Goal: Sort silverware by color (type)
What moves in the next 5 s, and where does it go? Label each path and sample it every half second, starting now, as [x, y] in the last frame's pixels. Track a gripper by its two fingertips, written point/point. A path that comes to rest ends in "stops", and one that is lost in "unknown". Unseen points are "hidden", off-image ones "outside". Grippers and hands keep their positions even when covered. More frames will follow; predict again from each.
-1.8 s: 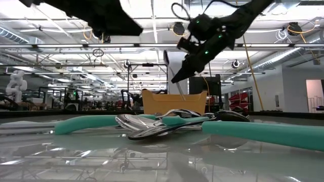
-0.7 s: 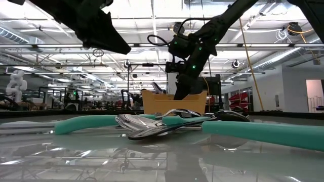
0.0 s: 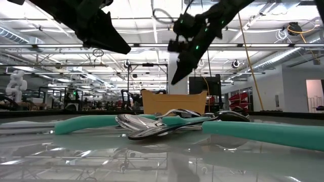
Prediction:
robot's left gripper: [129, 52]/[131, 51] [127, 55]/[129, 53] [124, 58]/[126, 56] [129, 84]/[132, 84] [145, 105]/[148, 105] [154, 103]/[157, 102] [160, 119]/[164, 120] [158, 121]/[161, 123] [159, 109]/[162, 112] [156, 115]/[157, 118] [156, 125]/[157, 128]
robot's right gripper: [171, 85]/[171, 85] [191, 72]/[189, 73] [212, 87]/[205, 89] [226, 88]/[215, 88] [225, 87]/[214, 87] [220, 82]/[209, 82] [220, 82]/[210, 81] [221, 83]/[211, 83] [222, 84]/[211, 84] stops

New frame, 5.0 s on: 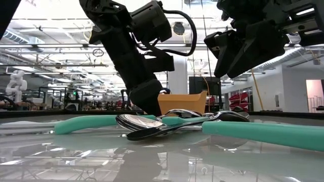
silver metal spoon: [153, 118] [153, 118] [152, 115] [150, 108] [155, 89] [172, 49] [184, 14] [181, 1] hidden hidden hidden
robot's left gripper: [155, 125]/[157, 128] [155, 125]/[155, 126] [161, 108]/[161, 108] [164, 105]/[164, 105] [163, 104]/[163, 105] [184, 60]/[184, 60] [206, 6]/[206, 6] outside outside outside outside
robot's right gripper: [224, 86]/[213, 85] [224, 86]/[213, 86] [224, 86]/[214, 86] [234, 103]/[225, 100] [208, 91]/[202, 90] [228, 68]/[222, 69] [217, 27]/[210, 34] [193, 1]/[190, 10] outside/[184, 9] outside/[184, 0] outside

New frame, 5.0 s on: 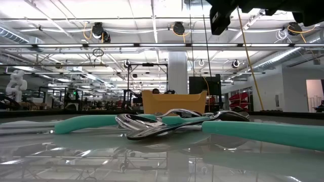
silver metal spoon: hidden [178, 112] [177, 114] [176, 115] [176, 115] [174, 115] [174, 115] [174, 115] [188, 107] [205, 107] [217, 115]
teal-handled knife: [73, 124] [72, 121] [69, 122] [67, 123] [68, 122] [70, 122] [70, 123] [70, 123] [73, 123] stops
robot's left gripper: outside outside outside [183, 15]/[183, 15] [161, 53]/[161, 53] [164, 53]/[164, 53] [164, 53]/[164, 53] [165, 54]/[166, 54] [171, 51]/[171, 51] stops
robot's right gripper: outside [183, 2]/[180, 11] [199, 55]/[198, 57] [205, 97]/[204, 97] [187, 123]/[186, 122] [191, 127]/[190, 126] [198, 132]/[197, 131] [210, 141]/[208, 139] [207, 125]/[207, 124] [218, 112]/[218, 112] [218, 120]/[217, 119]

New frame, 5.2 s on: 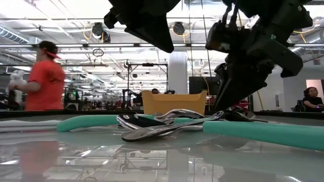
silver metal spoon: [222, 118] [218, 118] [216, 116] [213, 109] [246, 69] [278, 25] hidden hidden hidden hidden hidden
teal-handled knife: [75, 123] [75, 123] [77, 123] [82, 123] stops
robot's left gripper: [172, 51]/[172, 51] [172, 52]/[172, 52] [173, 51]/[173, 51] [174, 51]/[174, 51] [174, 52]/[174, 52] [179, 41]/[187, 39] outside outside outside outside outside
robot's right gripper: [213, 118]/[211, 117] [199, 113]/[197, 113] [197, 129]/[196, 127] [200, 123]/[200, 123] [229, 66]/[228, 66] [262, 41]/[261, 41] outside outside outside outside outside

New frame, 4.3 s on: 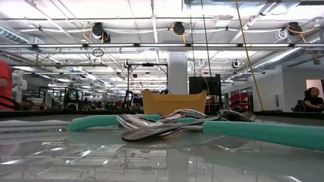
robot's right gripper: outside outside outside outside outside outside outside outside outside [239, 10]/[235, 15] [232, 19]/[230, 20]

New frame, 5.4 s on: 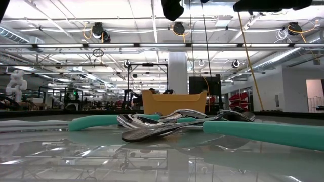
robot's right gripper: [231, 19]/[231, 20] [243, 2]/[243, 2] outside outside outside outside outside outside outside outside outside/[307, 27]

